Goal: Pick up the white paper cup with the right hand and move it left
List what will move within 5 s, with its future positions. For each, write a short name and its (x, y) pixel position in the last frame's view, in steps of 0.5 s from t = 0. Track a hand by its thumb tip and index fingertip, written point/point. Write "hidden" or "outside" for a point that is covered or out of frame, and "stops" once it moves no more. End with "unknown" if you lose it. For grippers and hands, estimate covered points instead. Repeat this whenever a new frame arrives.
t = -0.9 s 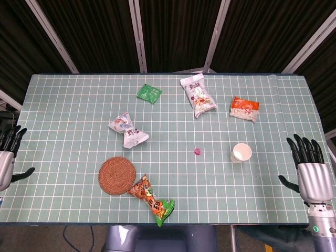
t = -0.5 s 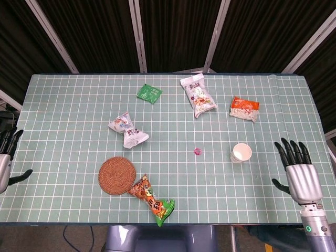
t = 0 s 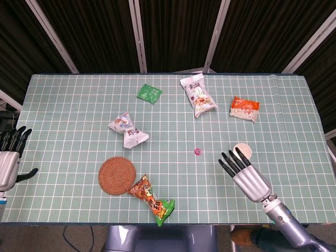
white paper cup: (241, 153) (241, 153) (242, 152) (244, 155) (235, 159) (224, 165) (220, 165) (221, 159) (222, 155) stops
left robot hand: (37, 169)/(31, 130) (39, 170)/(34, 130) (41, 171)/(36, 132) (43, 172)/(39, 133) (43, 173)/(40, 134) stops
right robot hand: (240, 184)/(219, 160) (243, 174)/(214, 160) (250, 167)/(220, 154) (251, 165)/(229, 153) (239, 169)/(224, 154) (226, 173)/(214, 157) (225, 179)/(208, 157) (227, 178)/(202, 158) (227, 169)/(198, 156) (224, 166)/(202, 156) (219, 164)/(200, 151)

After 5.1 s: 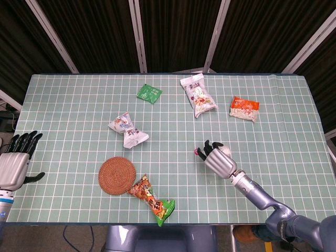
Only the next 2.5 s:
white paper cup: (220, 154) (205, 142) (195, 142) (194, 144) (196, 147) (198, 151)
right robot hand: (218, 163)/(199, 150) (204, 150)/(195, 128) (193, 150)/(188, 125) (192, 152)/(187, 128) (193, 155)/(188, 128) (193, 159)/(188, 128)

